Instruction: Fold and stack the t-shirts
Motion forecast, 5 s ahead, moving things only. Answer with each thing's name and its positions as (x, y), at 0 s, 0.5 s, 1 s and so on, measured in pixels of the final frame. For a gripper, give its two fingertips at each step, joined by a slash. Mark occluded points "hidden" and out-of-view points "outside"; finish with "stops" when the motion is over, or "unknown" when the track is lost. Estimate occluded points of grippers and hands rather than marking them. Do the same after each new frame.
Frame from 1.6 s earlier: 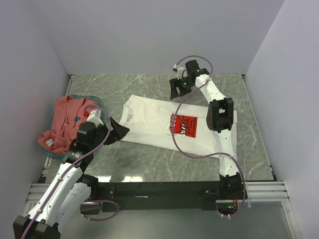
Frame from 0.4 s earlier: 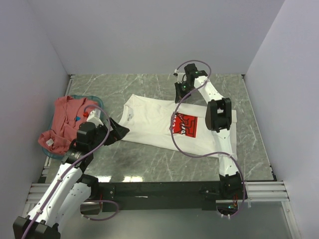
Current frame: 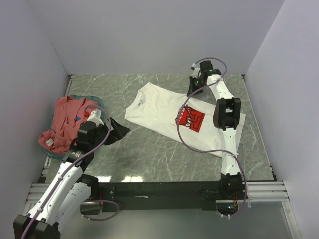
white t-shirt with red print: (184, 120) (191, 119) (197, 118) (197, 118) (190, 117) (173, 116) (170, 116) (169, 116) (169, 118) (166, 122) (162, 128)
robot's left gripper: (118, 134)/(128, 129) (125, 131)/(135, 125) (141, 115)/(149, 109) (144, 108)/(147, 106) (139, 103)/(139, 103) (118, 104)/(118, 104) (110, 94)/(118, 90) (91, 101)/(106, 96) (96, 110)/(110, 108) (100, 112)/(114, 114) (109, 115)/(122, 120)
robot's right gripper: (188, 96)/(188, 96) (202, 95)/(205, 96) (207, 98)/(220, 94) (197, 119)/(206, 110) (192, 126)/(200, 114) (192, 127)/(200, 113) (182, 162)/(183, 147) (185, 157)/(187, 145) (187, 155)/(188, 149) (179, 161)/(179, 161) (157, 174)/(154, 165)

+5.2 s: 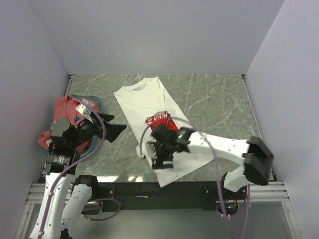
white t-shirt with red print: (161, 129) (161, 129) (161, 129) (161, 129) (161, 129) (160, 129) (158, 127) (156, 122) (154, 115) (153, 113) (152, 113)
robot's left gripper: (114, 116)/(126, 125) (154, 146)/(161, 156) (164, 169)/(170, 179) (169, 175)/(173, 183) (171, 177)/(172, 178) (169, 179)/(169, 179) (168, 178)/(168, 178) (160, 150)/(160, 150) (143, 123)/(143, 123) (139, 115)/(139, 115) (138, 115)/(138, 115)
robot's right gripper: (162, 168)/(158, 154) (194, 139)/(199, 122) (203, 153)/(202, 140) (203, 154)/(202, 141) (205, 157)/(203, 144) (207, 167)/(203, 155) (202, 160)/(202, 160) (191, 129)/(191, 129) (176, 110)/(176, 110) (172, 105)/(172, 105) (169, 103)/(169, 103)

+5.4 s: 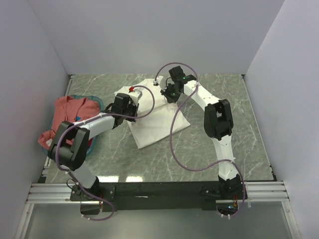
white t-shirt with red print: (152, 113) (151, 112) (151, 112) (151, 112) (151, 112) (150, 112) (157, 124) (166, 139) (165, 134) (162, 126) (161, 120)
robot's left gripper: (136, 115)/(136, 115) (128, 112)/(136, 114) (120, 96)/(135, 104) (141, 141)/(147, 154) (143, 143)/(143, 144) (143, 142)/(143, 142) (149, 149)/(149, 150) (161, 178)/(161, 178) (145, 137)/(146, 138) (133, 124)/(133, 125) (133, 119)/(134, 119)
robot's right gripper: (169, 102)/(169, 102) (165, 102)/(169, 96) (182, 108)/(184, 99) (185, 129)/(182, 117) (184, 129)/(181, 118) (181, 129)/(179, 122) (187, 133)/(187, 133) (204, 159)/(204, 159) (182, 112)/(182, 112) (162, 101)/(162, 101) (165, 101)/(165, 101)

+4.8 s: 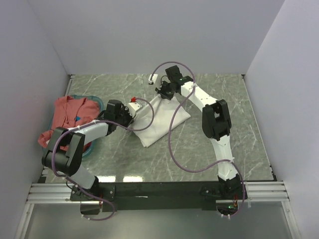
white t-shirt with red print: (160, 121) (162, 118) (163, 116) (164, 114) (164, 114) (164, 115) (165, 115) (170, 118) (173, 119) stops
robot's left gripper: (133, 120)/(133, 121) (135, 113)/(135, 114) (139, 109)/(139, 109) (132, 99)/(141, 108) (115, 87)/(131, 89) (124, 119)/(136, 116) (123, 120)/(134, 117) (140, 107)/(148, 105) (142, 103)/(150, 100) (144, 106)/(151, 103) (149, 106)/(150, 105)
robot's right gripper: (163, 98)/(163, 98) (171, 96)/(171, 96) (176, 95)/(176, 95) (176, 95)/(179, 91) (184, 91)/(190, 88) (187, 114)/(194, 114) (190, 121)/(190, 121) (204, 127)/(212, 125) (197, 104)/(202, 105) (193, 102)/(196, 103) (194, 103)/(194, 103)

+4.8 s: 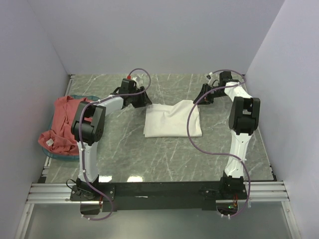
robot's left gripper: (146, 105)/(152, 103) (149, 105)/(149, 105) (149, 104)/(149, 104) (150, 103)/(150, 103) (150, 103)/(150, 103) (150, 103)/(150, 103) (150, 103)/(150, 103) (152, 102)/(152, 102) (149, 102)/(153, 100) (125, 90)/(138, 87) (109, 107)/(123, 105)
robot's right gripper: (193, 103)/(194, 104) (196, 105)/(196, 105) (200, 106)/(200, 106) (204, 101)/(207, 103) (199, 93)/(203, 95) (197, 97)/(200, 99) (199, 103)/(199, 103) (204, 100)/(204, 100) (210, 98)/(212, 99) (203, 108)/(211, 108) (198, 111)/(206, 113)

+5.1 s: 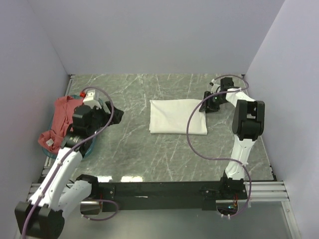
white t-shirt with red print: (178, 117) (190, 110) (207, 103) (224, 97) (227, 96) (227, 96) (227, 96) (227, 96) (228, 96) stops
robot's left gripper: (109, 113)/(123, 112) (106, 121)/(120, 119) (106, 122)/(120, 120) (106, 123)/(120, 121) (104, 123)/(119, 121) (104, 124)/(120, 123) (105, 124)/(121, 124) stops
robot's right gripper: (200, 111)/(204, 112) (213, 101)/(213, 101) (240, 88)/(240, 88) (245, 83)/(255, 82) (205, 91)/(214, 87) (206, 105)/(214, 102) (208, 103)/(214, 101) (200, 102)/(206, 100) (206, 105)/(206, 104) (204, 109)/(208, 106) (200, 103)/(205, 100)

